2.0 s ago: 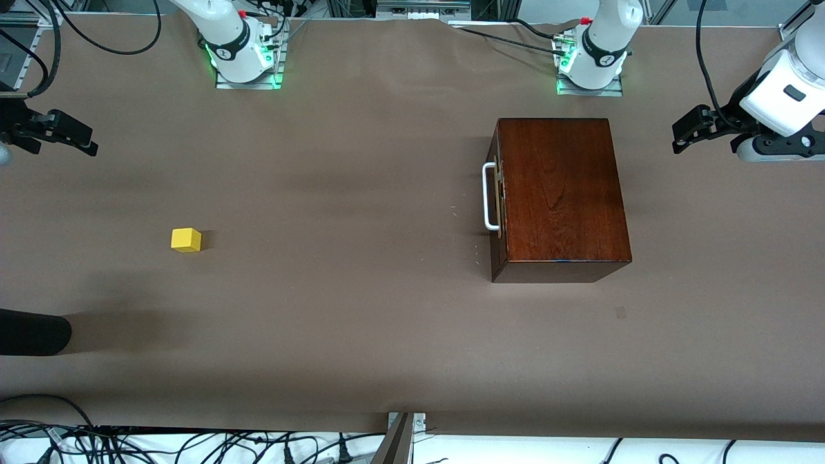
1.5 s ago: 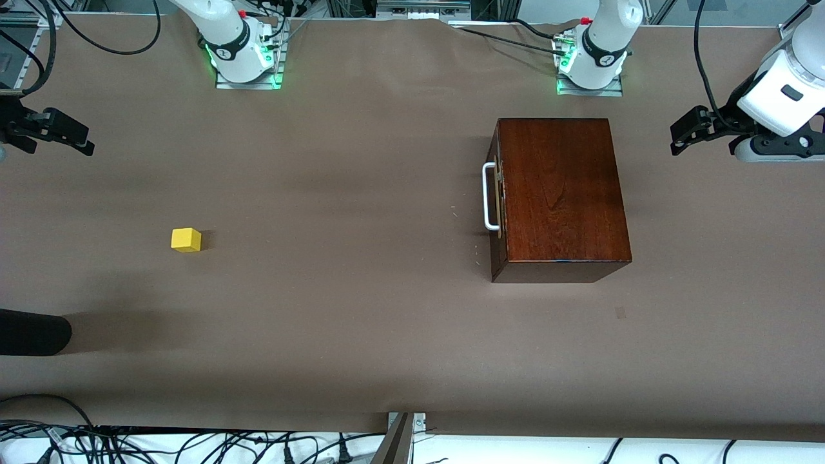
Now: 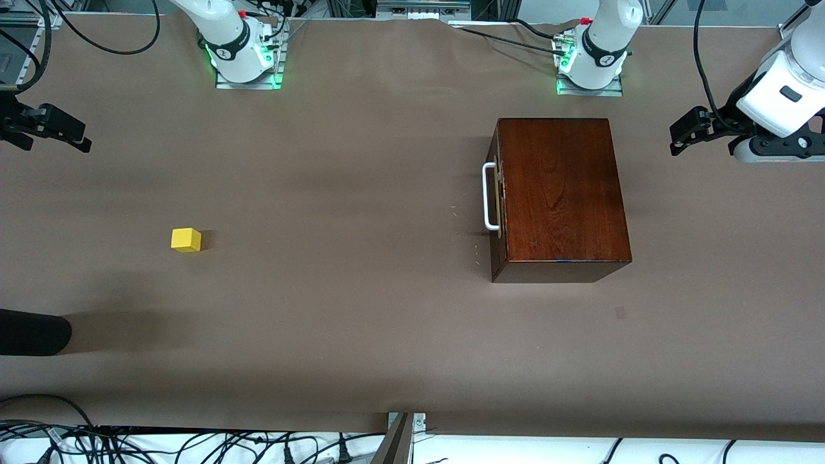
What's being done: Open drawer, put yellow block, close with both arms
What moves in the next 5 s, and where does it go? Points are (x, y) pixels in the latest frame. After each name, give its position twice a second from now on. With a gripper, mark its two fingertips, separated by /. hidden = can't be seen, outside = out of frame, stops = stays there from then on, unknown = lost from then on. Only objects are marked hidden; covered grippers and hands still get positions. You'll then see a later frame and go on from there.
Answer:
robot's left gripper: (675, 150)/(729, 149) (675, 150)/(729, 149) (675, 150)/(728, 149) (675, 150)/(728, 149) (663, 148)/(717, 149) (602, 146)/(654, 151) (513, 158)/(560, 159) (451, 175)/(492, 171) (445, 191)/(483, 187) (449, 199)/(485, 196) (451, 204)/(487, 202)

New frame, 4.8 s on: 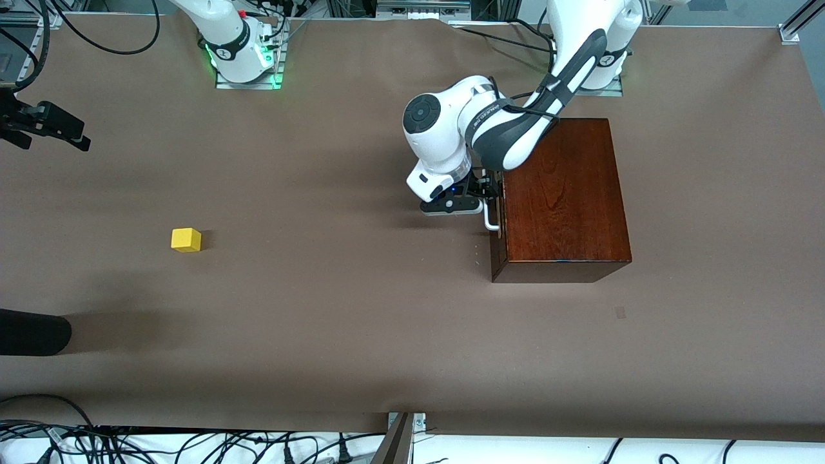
wooden drawer with white handle: (544, 197) (535, 197) (518, 197) (497, 197) (481, 197) (474, 197) stops
robot's left gripper: (452, 203)/(487, 201) (444, 206)/(479, 203) (426, 200)/(462, 196) (403, 191)/(438, 187) (378, 188)/(413, 184) (371, 185)/(407, 180) (385, 154)/(426, 144) (468, 142)/(515, 128) (573, 116)/(626, 106) (670, 126)/(726, 121) (691, 122)/(745, 118)
robot's right gripper: (31, 144)/(86, 146) (31, 144)/(86, 146) (35, 146)/(89, 149) (67, 176)/(116, 177) (95, 203)/(139, 204) (124, 221)/(164, 222) (145, 234)/(182, 233) (152, 239)/(187, 237) (163, 241)/(197, 239) (168, 243)/(200, 240) (177, 243)/(196, 242)

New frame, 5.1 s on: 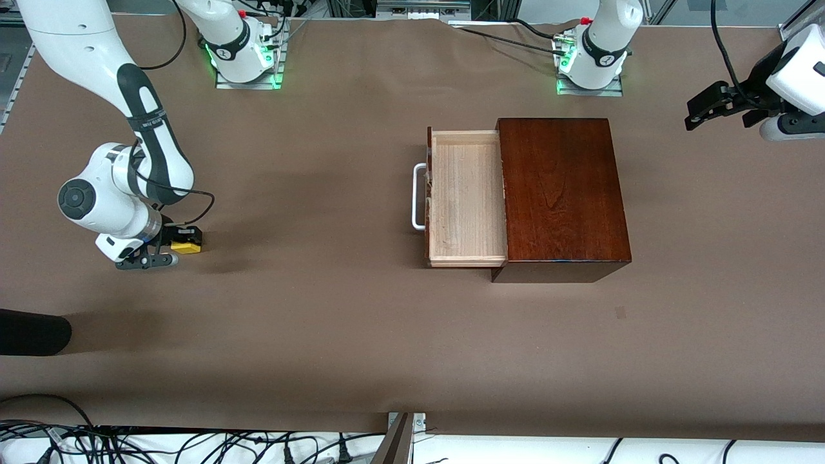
yellow block: (186, 241) (161, 239) (171, 225) (214, 207) (284, 183) (347, 161) (404, 152) (434, 162) (451, 178) (458, 187) (459, 191)
robot's left gripper: (689, 124)/(743, 121) (694, 125)/(747, 122) (700, 130)/(753, 126) (707, 132)/(761, 127) (708, 133)/(761, 129) (713, 134)/(767, 129) (713, 135)/(767, 130) (713, 136)/(767, 130) (713, 137)/(766, 132) (715, 139)/(768, 133) (717, 144)/(770, 138)
robot's right gripper: (177, 244)/(196, 242) (154, 241)/(175, 237) (157, 228)/(181, 220) (197, 214)/(221, 203) (272, 189)/(294, 173) (334, 168)/(353, 150) (398, 156)/(413, 136) (427, 174)/(437, 153) (447, 188)/(453, 167) (457, 197)/(460, 177) (459, 200)/(461, 181)

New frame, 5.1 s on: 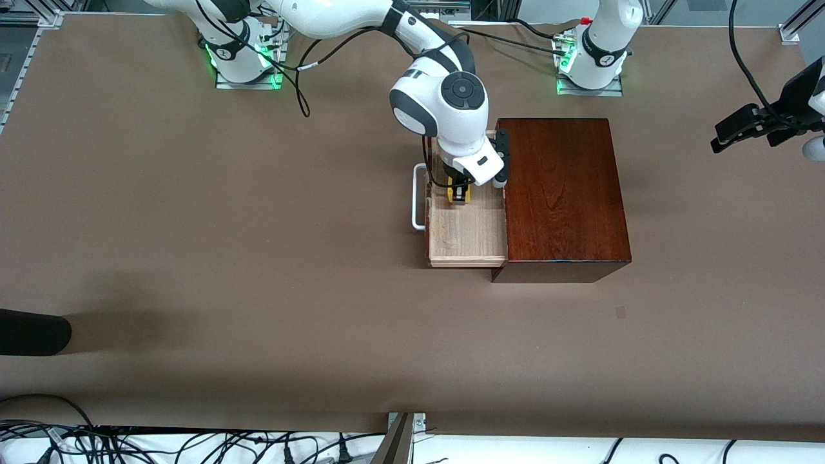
robot's left gripper: (715, 147)/(768, 140) (712, 148)/(765, 142) (718, 148)/(772, 142) (718, 149)/(771, 143) (718, 149)/(771, 143) (718, 150)/(771, 144) (697, 156)/(750, 152) (665, 157)/(718, 156) (604, 154)/(654, 149) (522, 155)/(569, 145) (468, 153)/(510, 137)
robot's right gripper: (459, 202)/(461, 183) (459, 204)/(460, 185) (459, 205)/(459, 184) (460, 203)/(460, 170) (447, 192)/(449, 157) (392, 207)/(403, 168) (341, 233)/(360, 194) (252, 237)/(286, 203) (145, 215)/(193, 192) (81, 191)/(134, 180) (53, 163)/(106, 159)

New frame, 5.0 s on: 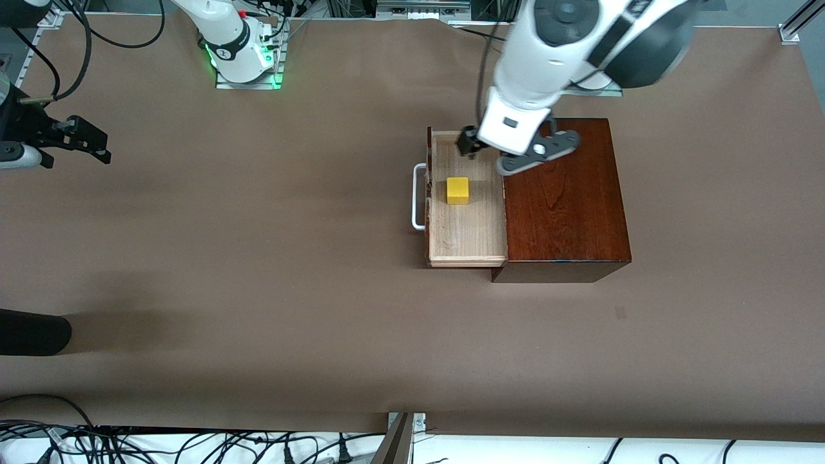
yellow block: (458, 191) (458, 191) (458, 191) (458, 191) (458, 191) (458, 191) (467, 191) (486, 192) hidden hidden hidden
wooden drawer with white handle: (474, 197) (474, 197) (474, 197) (474, 197) (474, 197) (475, 197) (485, 197) (518, 197) (541, 197) stops
robot's left gripper: (471, 153)/(513, 138) (399, 165)/(433, 143) (369, 178)/(397, 152) (373, 174)/(383, 164) (397, 192)/(397, 192) (407, 197)/(407, 196) (414, 198)/(414, 197) (448, 199)/(449, 199) (474, 203)/(474, 203) (468, 188)/(474, 183) (503, 170)/(538, 150)
robot's right gripper: (53, 164)/(106, 160) (55, 151)/(108, 148) stops

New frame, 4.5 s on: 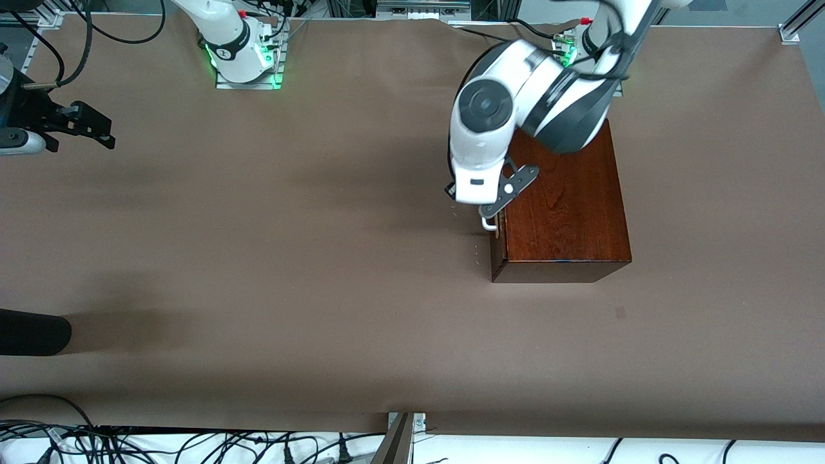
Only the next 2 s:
robot's left gripper: (467, 187)/(474, 181) (507, 169)/(544, 149) (594, 146)/(642, 132) (666, 140)/(717, 137) (668, 140)/(719, 138)

